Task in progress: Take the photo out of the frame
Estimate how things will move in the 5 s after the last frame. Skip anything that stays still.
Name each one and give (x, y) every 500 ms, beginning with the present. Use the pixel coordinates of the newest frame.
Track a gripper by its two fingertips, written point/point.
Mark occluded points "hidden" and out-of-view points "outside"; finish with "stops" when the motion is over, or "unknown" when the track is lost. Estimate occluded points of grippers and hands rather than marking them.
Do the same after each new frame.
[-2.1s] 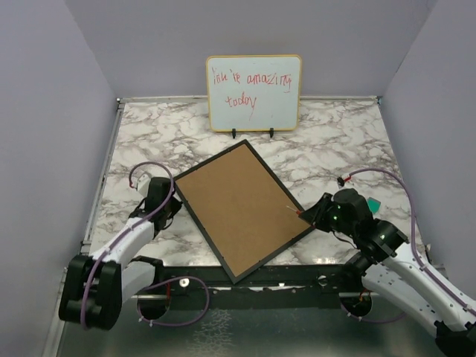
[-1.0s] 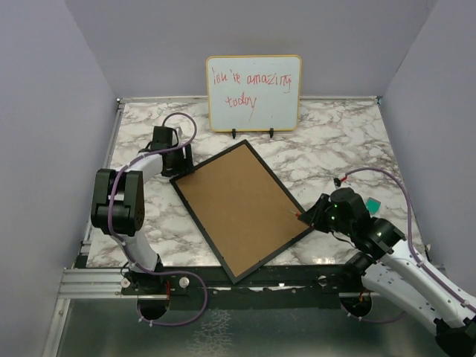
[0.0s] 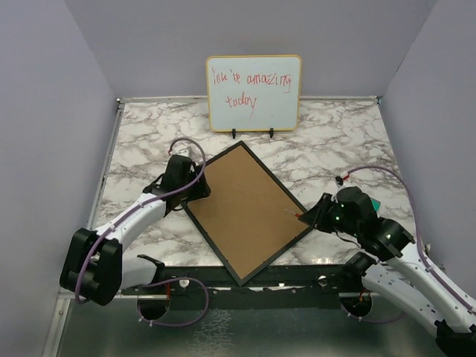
black picture frame with brown backing: (242, 208) (242, 208) (248, 207) (273, 203) (274, 202) (274, 202) (274, 202) (273, 203) (268, 208) (263, 213) (262, 214)
red-handled screwdriver: (300, 216) (343, 193) (355, 190) (362, 188) (362, 187) (347, 189) (332, 188) (324, 192) (301, 202) (278, 211) (261, 216)
robot's left gripper: (196, 192)/(210, 189) (266, 215)/(280, 218) (314, 214)/(327, 216) (340, 195)/(352, 194) (306, 198)/(321, 201) (223, 168)/(243, 169) (209, 181)/(226, 183) (207, 192)/(216, 192) (201, 209)/(203, 208) (190, 224)/(207, 217) (186, 212)/(210, 204)
robot's right gripper: (302, 217)/(305, 217) (344, 196)/(347, 198) (356, 191)/(360, 193) (364, 190)/(367, 193) (363, 190)/(367, 192) (347, 191)/(350, 193) (332, 190)/(336, 192) (325, 193)/(329, 195) (301, 199)/(305, 200) (279, 213)/(282, 212) (267, 220)/(269, 220)

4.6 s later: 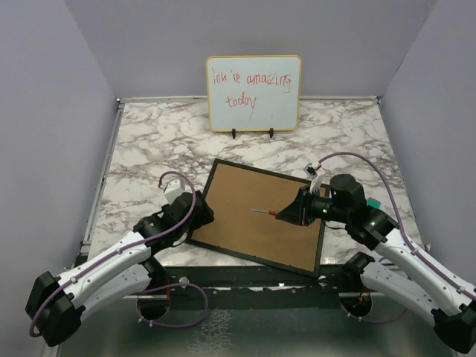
black picture frame with brown backing: (262, 214) (262, 214) (262, 214) (262, 214) (262, 214) (262, 214) (262, 214) (262, 214) (261, 214) (260, 210) (259, 204)
red-handled screwdriver: (274, 213) (258, 217) (243, 219) (228, 219) (222, 216) (220, 215) (219, 215) (219, 215) (217, 213) (214, 209) (213, 203)
robot's left gripper: (192, 219)/(212, 211) (183, 217)/(206, 208) (173, 228)/(194, 214) (176, 228)/(193, 215) (181, 229)/(193, 219) (184, 229)/(196, 219) (187, 228)/(196, 221) (188, 227)/(196, 221) (189, 226)/(195, 222) (191, 222)/(195, 220) (192, 221)/(196, 219)
robot's right gripper: (278, 214)/(280, 213) (264, 220)/(266, 219) (243, 219)/(245, 218) (229, 219)/(231, 218) (223, 216)/(225, 216) (221, 216)/(223, 216) (222, 215)/(225, 215) (220, 216)/(222, 216) (219, 216)/(222, 216) (217, 211)/(219, 211) (213, 203)/(216, 202)

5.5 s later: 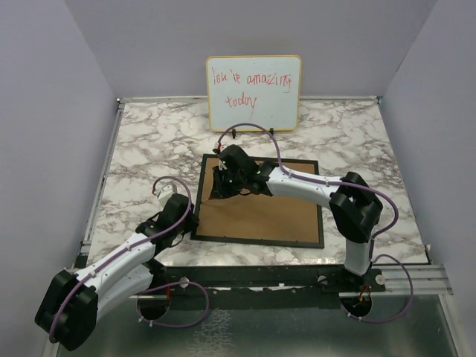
red-handled screwdriver: (212, 197) (219, 208) (217, 208) (220, 206) (220, 204) (218, 203) (213, 197) (215, 199) (219, 206) (217, 206) (215, 205)
robot's right gripper: (212, 197)/(215, 196) (220, 207)/(223, 206) (218, 206)/(221, 205) (224, 203)/(227, 202) (221, 204)/(223, 203) (220, 203)/(222, 201) (215, 195)/(218, 193) (221, 201)/(223, 200) (220, 206)/(222, 205) stops

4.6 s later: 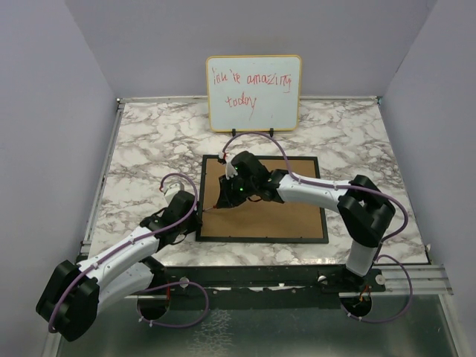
red-handled screwdriver: (216, 206) (215, 205) (211, 199) (216, 199) (228, 187) (234, 175) (231, 171) (227, 169) (225, 168) stops
robot's left gripper: (198, 222)/(200, 221) (198, 222)/(200, 221) (197, 222)/(200, 221) (196, 222)/(199, 221) (187, 216)/(207, 207) (180, 204)/(200, 195) (188, 198)/(200, 193) (199, 195)/(201, 195) stops
robot's right gripper: (218, 206)/(221, 204) (216, 204)/(219, 203) (212, 199)/(215, 198) (213, 199)/(216, 197) (230, 182)/(232, 181) (236, 172)/(238, 171) (231, 172)/(233, 171) (230, 170)/(232, 169) (226, 167)/(227, 165) (224, 170)/(225, 168) (223, 169)/(224, 167)

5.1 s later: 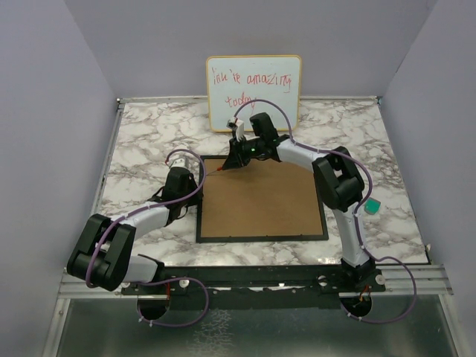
black picture frame with brown backing: (260, 197) (260, 197) (263, 192) (266, 187) (272, 189) (286, 215) (285, 216) (284, 216) (284, 216) (283, 214) (282, 211)
red-handled screwdriver: (222, 168) (220, 166) (226, 166) (232, 166) (241, 168) (258, 174) (255, 184) (248, 187) (245, 188) (241, 184) (234, 178)
robot's left gripper: (200, 196)/(202, 195) (201, 195)/(202, 195) (201, 195)/(203, 195) (200, 195)/(207, 193) (220, 196)/(220, 196) (225, 211)/(225, 211) stops
robot's right gripper: (223, 168)/(224, 167) (221, 166)/(222, 165) (214, 165)/(216, 164) (214, 165)/(216, 164) (248, 164)/(250, 163) (260, 177)/(263, 176) (255, 181)/(257, 180) (248, 185)/(250, 185) (247, 187)/(248, 186) (242, 182)/(244, 181) (231, 173)/(233, 171)

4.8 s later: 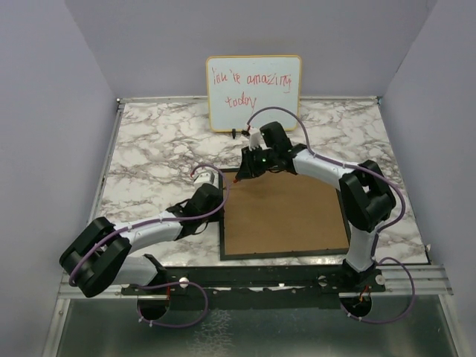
red-handled screwdriver: (237, 179) (230, 176) (225, 175) (239, 178) (238, 182) (243, 183) (246, 182) (245, 182) (242, 181) (236, 178) (229, 174)
robot's right gripper: (237, 177)/(239, 176) (222, 170)/(224, 168) (219, 171)/(222, 169) (236, 172)/(238, 171) (236, 176)/(238, 175) (245, 175)/(246, 175) (246, 177)/(247, 176) (244, 177)/(245, 176) (242, 177)/(243, 176) (233, 171)/(235, 170) (220, 166)/(222, 165)

